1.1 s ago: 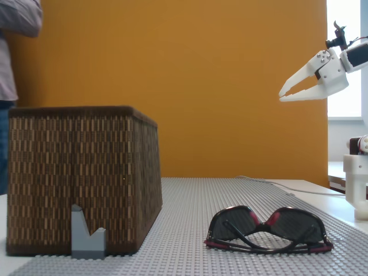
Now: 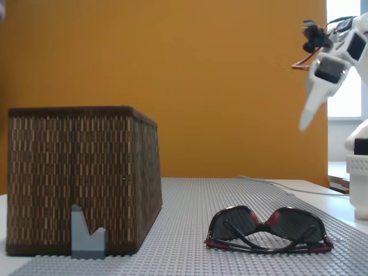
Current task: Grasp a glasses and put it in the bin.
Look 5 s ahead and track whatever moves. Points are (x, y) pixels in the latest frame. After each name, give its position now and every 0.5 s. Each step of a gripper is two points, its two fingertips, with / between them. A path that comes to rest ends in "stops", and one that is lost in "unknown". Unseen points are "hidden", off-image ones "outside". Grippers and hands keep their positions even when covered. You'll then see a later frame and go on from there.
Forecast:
black and red sunglasses: (269, 231) (269, 231) (269, 231) (269, 231) (270, 231) (273, 224) (248, 175) (205, 93) (151, 72) (115, 98) (94, 114)
gripper: (300, 127)/(300, 127) (314, 155)/(314, 155) (309, 174)/(317, 175) (300, 198)/(317, 201) (292, 220)/(308, 227) (282, 225)/(282, 225) (248, 157)/(248, 157) (220, 90)/(220, 90) (170, 79)/(170, 79) (138, 102)/(138, 102) (135, 112)/(121, 79)

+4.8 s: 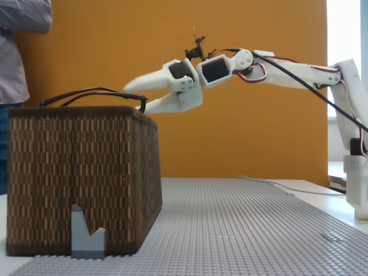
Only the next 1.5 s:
gripper: (132, 110)/(124, 92) (140, 91)/(126, 49) (175, 42)/(175, 41) (217, 49)/(217, 49)

